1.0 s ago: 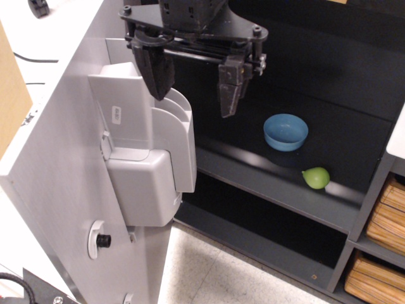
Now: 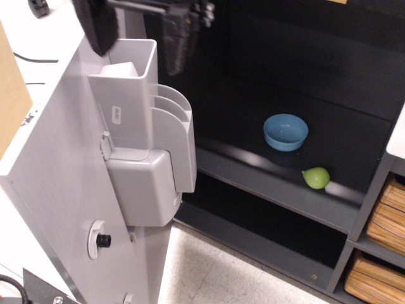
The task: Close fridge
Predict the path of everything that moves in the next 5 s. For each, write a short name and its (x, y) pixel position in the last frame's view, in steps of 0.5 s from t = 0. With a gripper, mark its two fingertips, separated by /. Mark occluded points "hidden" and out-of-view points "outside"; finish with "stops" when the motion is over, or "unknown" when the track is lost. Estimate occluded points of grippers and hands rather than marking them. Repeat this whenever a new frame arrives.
grey fridge door: (103, 166) (104, 166) (110, 167) (138, 167) (194, 160) (216, 157) (216, 157) (222, 155) (252, 146) (258, 139) (261, 132)
black robot gripper: (101, 55)/(174, 74) (54, 76)/(123, 92) (51, 101)/(125, 122) (87, 100)/(163, 119) (169, 78)/(245, 88) (188, 91)/(258, 103) (165, 128)/(225, 148) (159, 153)/(210, 179) (218, 132)/(269, 153) (237, 110)/(286, 130) (248, 105)/(296, 123)

